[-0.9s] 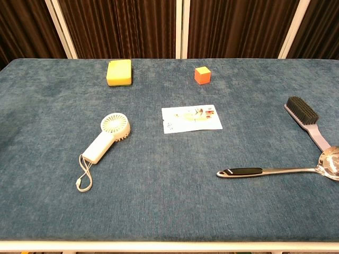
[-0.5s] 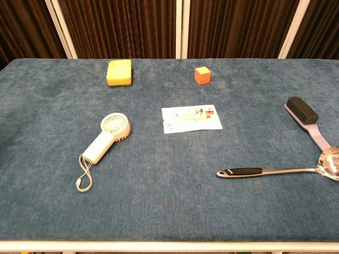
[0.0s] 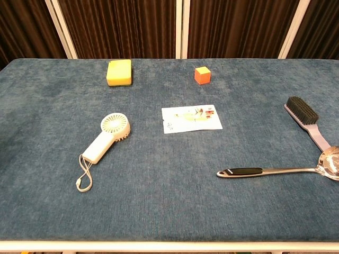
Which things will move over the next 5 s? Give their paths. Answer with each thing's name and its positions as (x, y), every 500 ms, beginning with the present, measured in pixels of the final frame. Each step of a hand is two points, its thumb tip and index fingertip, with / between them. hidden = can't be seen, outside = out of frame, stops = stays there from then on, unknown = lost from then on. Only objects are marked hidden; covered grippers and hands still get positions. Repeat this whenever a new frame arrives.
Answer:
five-fingered robot hand: outside (0, 131)/(23, 97) (30, 151)/(60, 121) (56, 162)/(89, 134) (73, 160)/(104, 134) (77, 159)/(106, 134) (77, 159)/(106, 134) (78, 159)/(107, 135) (77, 161)/(106, 136) (69, 143)/(97, 117) outside

